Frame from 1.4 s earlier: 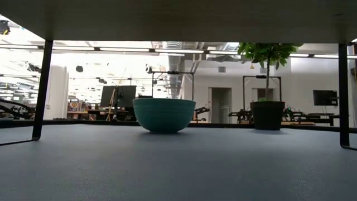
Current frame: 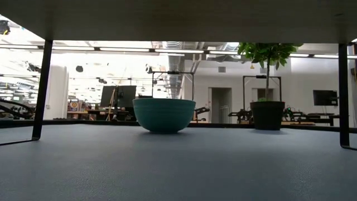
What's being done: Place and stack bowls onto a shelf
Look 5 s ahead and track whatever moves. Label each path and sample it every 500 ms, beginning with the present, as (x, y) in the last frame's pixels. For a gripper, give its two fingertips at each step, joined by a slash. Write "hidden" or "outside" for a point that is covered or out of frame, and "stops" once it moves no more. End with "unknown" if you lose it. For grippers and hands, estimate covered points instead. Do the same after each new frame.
teal bowl: (164, 115) (164, 115) (164, 115) (164, 115) (164, 115) (164, 115) (164, 115) (164, 115) (163, 114) (157, 111) (176, 89)
left gripper: outside outside outside outside outside outside outside (136, 65)/(139, 59) (138, 93)/(144, 85) (135, 114)/(140, 110) (156, 97)/(160, 94)

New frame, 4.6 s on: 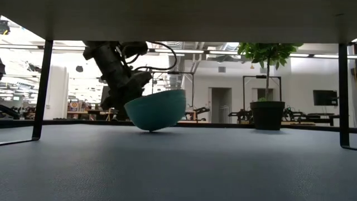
teal bowl: (156, 110) (182, 76) (199, 39) hidden hidden hidden hidden hidden hidden hidden hidden
left gripper: (134, 118)/(139, 114) (163, 84)/(166, 81) (182, 46)/(185, 42) outside outside outside outside outside outside outside outside

